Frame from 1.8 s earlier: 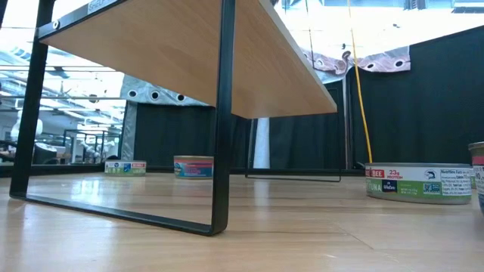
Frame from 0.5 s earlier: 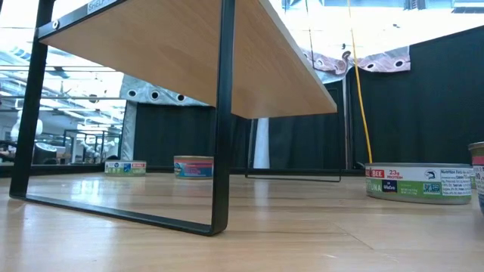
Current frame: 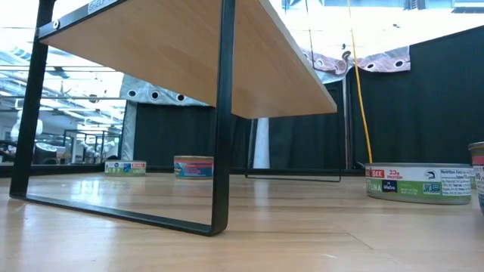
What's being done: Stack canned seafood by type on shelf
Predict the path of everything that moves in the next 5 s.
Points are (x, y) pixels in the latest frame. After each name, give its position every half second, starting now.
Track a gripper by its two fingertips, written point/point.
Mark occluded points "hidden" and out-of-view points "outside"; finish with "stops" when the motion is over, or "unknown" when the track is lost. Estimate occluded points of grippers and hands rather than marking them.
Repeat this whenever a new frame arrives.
green and white tuna can: (418, 184) (418, 184) (418, 184) (418, 184) (412, 183) (407, 183) (415, 176) (427, 167) (439, 157) stops
right gripper: outside outside (444, 105)/(454, 108) (463, 134)/(473, 138) (466, 142)/(477, 146) (468, 150)/(480, 154) (469, 155)/(481, 159) (469, 159)/(481, 164) (469, 164)/(482, 168) (450, 150)/(480, 154) (427, 131)/(478, 134)

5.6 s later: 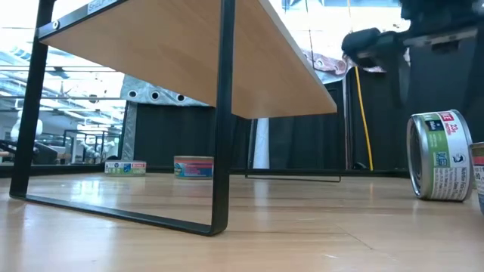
green and white tuna can: (440, 156) (430, 156) (440, 27) (360, 22) (296, 17) hidden hidden hidden hidden hidden hidden
right gripper: (399, 109)/(475, 110) (406, 141)/(447, 151) (408, 4)/(461, 0) (345, 13)/(368, 3) (289, 28)/(289, 13) (274, 61)/(272, 45) (272, 66)/(271, 50) (271, 71)/(270, 55) (272, 72)/(270, 57) (274, 72)/(271, 57) (282, 66)/(278, 55)

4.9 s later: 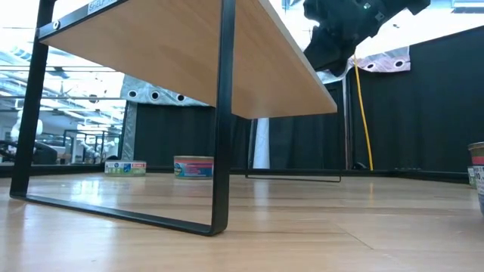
green and white tuna can: (126, 168) (126, 168) (126, 168) (126, 168) (126, 168) (125, 167) (127, 163) (133, 161) (139, 168) stops
left gripper: outside outside (136, 104)/(138, 103) (129, 131)/(132, 131) (123, 159)/(125, 159) (116, 159)/(120, 160) (110, 164)/(116, 165) (114, 164)/(120, 163) (129, 152)/(132, 152) (124, 158)/(126, 158) (118, 164)/(121, 163)
right gripper: (276, 71)/(272, 57) (304, 48)/(303, 44) (323, 16)/(320, 10) (318, 22)/(316, 17) (314, 28)/(312, 24) (312, 33)/(309, 29) stops

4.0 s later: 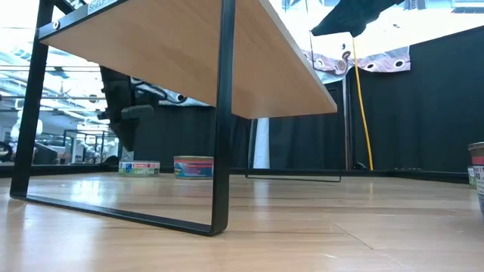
green and white tuna can: (139, 168) (141, 168) (143, 168) (143, 168) (143, 168) (143, 168) (137, 166) (125, 161) (112, 156) (99, 156) (97, 156)
left gripper: (129, 152)/(132, 152) (124, 158)/(126, 158) (118, 164)/(121, 163) (123, 157)/(125, 157) (124, 159)/(126, 159) (127, 158)/(129, 158) (124, 159)/(127, 158) (123, 153)/(126, 152) (122, 147)/(126, 146) (124, 83)/(127, 81) (103, 84)/(107, 83)

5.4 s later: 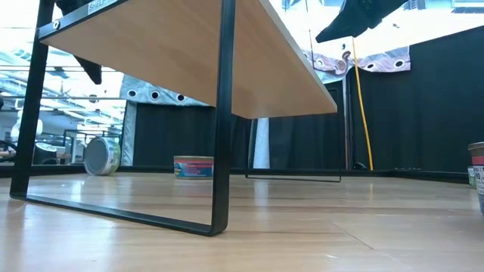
green and white tuna can: (102, 156) (110, 156) (108, 156) (103, 156) (102, 155) (111, 146) (118, 140) hidden hidden (268, 7) (274, 22)
left gripper: (97, 85)/(101, 83) (95, 94)/(104, 96) (104, 119)/(125, 119) (100, 134)/(121, 133) (96, 143)/(118, 143) (107, 136)/(124, 134) (116, 130)/(129, 127) outside outside (256, 12)/(262, 0) (260, 29)/(265, 8)

